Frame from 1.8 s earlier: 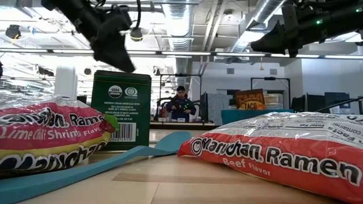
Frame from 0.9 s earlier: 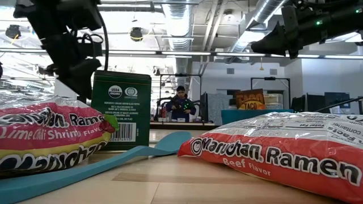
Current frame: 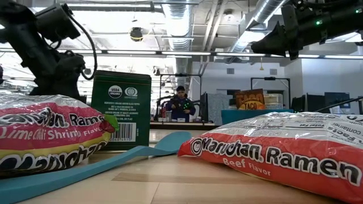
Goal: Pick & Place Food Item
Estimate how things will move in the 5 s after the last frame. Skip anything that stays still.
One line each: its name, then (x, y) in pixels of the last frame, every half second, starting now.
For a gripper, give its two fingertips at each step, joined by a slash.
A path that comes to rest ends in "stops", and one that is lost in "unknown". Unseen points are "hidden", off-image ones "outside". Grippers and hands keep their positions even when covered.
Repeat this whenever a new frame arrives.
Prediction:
robot's left gripper: (78, 111)/(84, 108) (76, 118)/(82, 114) (85, 118)/(89, 113) (92, 118)/(97, 113) (96, 125)/(100, 120) (100, 124)/(101, 122) (103, 120)/(103, 120) (109, 104)/(109, 104) (108, 104)/(108, 104) (106, 113)/(109, 106) (112, 120)/(115, 112)

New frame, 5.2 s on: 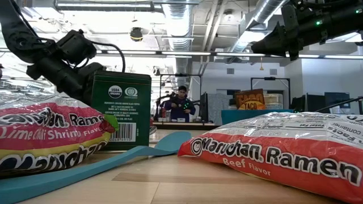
yellow and maroon roast beef ramen packet: (121, 124) (122, 124) (124, 123) (126, 123) (125, 118) (121, 110) (125, 85) (130, 57) (134, 41) (138, 42) (153, 44)
robot's left gripper: (114, 120)/(117, 111) (115, 123)/(117, 116) (116, 120)/(116, 119) (120, 115)/(120, 115) (120, 112)/(121, 112) (121, 91)/(121, 91) (124, 66)/(124, 66) (128, 38)/(128, 37) (128, 19)/(128, 19) (132, 19)/(132, 19) (158, 27)/(158, 27)

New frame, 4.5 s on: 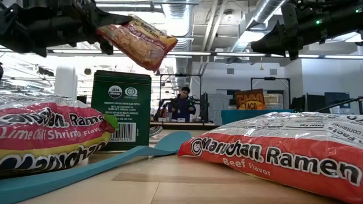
yellow and maroon roast beef ramen packet: (138, 42) (153, 44) (168, 45) (183, 47) (181, 47) (181, 48) (182, 48) (183, 45) (183, 45) (184, 46) (185, 52)
robot's left gripper: (132, 19)/(132, 19) (158, 27)/(158, 27) (175, 29)/(175, 29) (173, 20)/(173, 20) (173, 20)/(173, 20) (174, 22)/(174, 22) (175, 21)/(175, 21) (175, 18)/(175, 18) (175, 19)/(175, 19) (176, 21)/(176, 21) (176, 24)/(175, 22)
robot's right gripper: (251, 47)/(253, 49) (250, 44)/(251, 47) (248, 44)/(248, 48) (236, 38)/(232, 49) (219, 38)/(214, 51) (219, 27)/(213, 42) (219, 32)/(214, 48) (220, 35)/(215, 51) (219, 38)/(216, 48) (216, 44)/(216, 45) (216, 46)/(216, 46)

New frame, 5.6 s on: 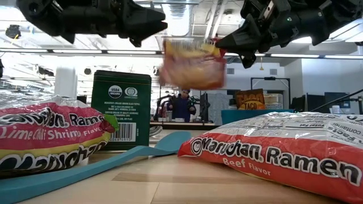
yellow and maroon roast beef ramen packet: (193, 65) (209, 80) (222, 72) (234, 55) (280, 48) (329, 40) (362, 44) hidden hidden hidden hidden
robot's left gripper: (166, 23)/(164, 16) (158, 16)/(155, 8) stops
robot's right gripper: (216, 46)/(216, 46) (216, 47)/(216, 47) (216, 46)/(216, 46) (232, 16)/(232, 16) outside outside outside outside outside outside outside

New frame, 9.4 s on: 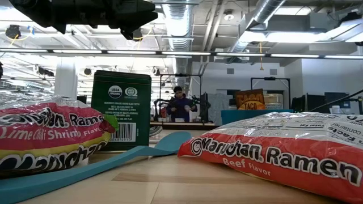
red and white beef ramen packet: (289, 152) (289, 152) (289, 152) (289, 152) (289, 152) (289, 152) (289, 152) (289, 152) (287, 152) (281, 151) (265, 150)

